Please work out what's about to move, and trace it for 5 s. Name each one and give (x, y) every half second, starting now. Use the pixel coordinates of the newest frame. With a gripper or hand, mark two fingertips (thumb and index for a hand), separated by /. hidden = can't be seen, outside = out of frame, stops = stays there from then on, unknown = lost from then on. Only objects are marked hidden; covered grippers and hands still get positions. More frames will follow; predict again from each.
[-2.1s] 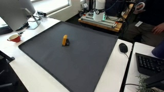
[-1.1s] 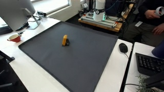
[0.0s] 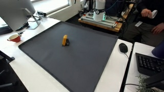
white VR controller: (152, 14) (155, 21) (150, 19) (143, 11) (144, 14) (144, 18) (142, 21) (141, 22) (140, 21) (142, 16) (142, 14)
hand on the left: (150, 12)/(150, 18) (156, 20)/(156, 24) (148, 17)/(147, 22) (141, 9)/(139, 14) (141, 12)/(140, 17) (142, 15)/(141, 21) (140, 17)/(138, 23) (139, 18)/(137, 24) (139, 17)/(137, 23) (141, 13)/(139, 19) (140, 10)/(138, 16)
gripper: (75, 3)/(84, 5) (80, 15)/(87, 14) (77, 26)/(82, 22) (75, 30)/(80, 25) (72, 35)/(74, 29) (70, 37)/(73, 31) (68, 39)/(70, 33) (65, 41)/(68, 35) (65, 41)/(66, 37) (64, 40)/(66, 37) (64, 39)/(65, 35)

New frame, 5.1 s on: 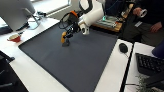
yellow rectangular block: (64, 37) (63, 35) (63, 36) (63, 36) (63, 36) (63, 36) (64, 37) (64, 39) (64, 39) (64, 41) (64, 41)
white VR controller: (142, 13) (144, 12) (146, 12) (145, 11) (145, 11) (142, 13) (141, 15) (141, 16) (140, 16) (140, 16) (144, 9)
hand on the left: (140, 10)/(138, 16) (142, 9)/(140, 15) (144, 9)/(142, 15) (144, 9)/(142, 14) (143, 8)/(141, 14) (141, 10)/(139, 16) (139, 13)/(137, 18) (139, 13)/(137, 18) (139, 14)/(137, 19) (139, 14)/(136, 19) (143, 7)/(140, 12)
gripper: (64, 37)/(65, 34) (63, 36)/(65, 32) (64, 36)/(65, 32) (64, 36)/(65, 32) (64, 36)/(65, 32) (64, 36)/(65, 33) (63, 38)/(65, 34) (64, 39)/(65, 35) (64, 40)/(65, 36) (63, 40)/(65, 37) (64, 41)/(66, 35)

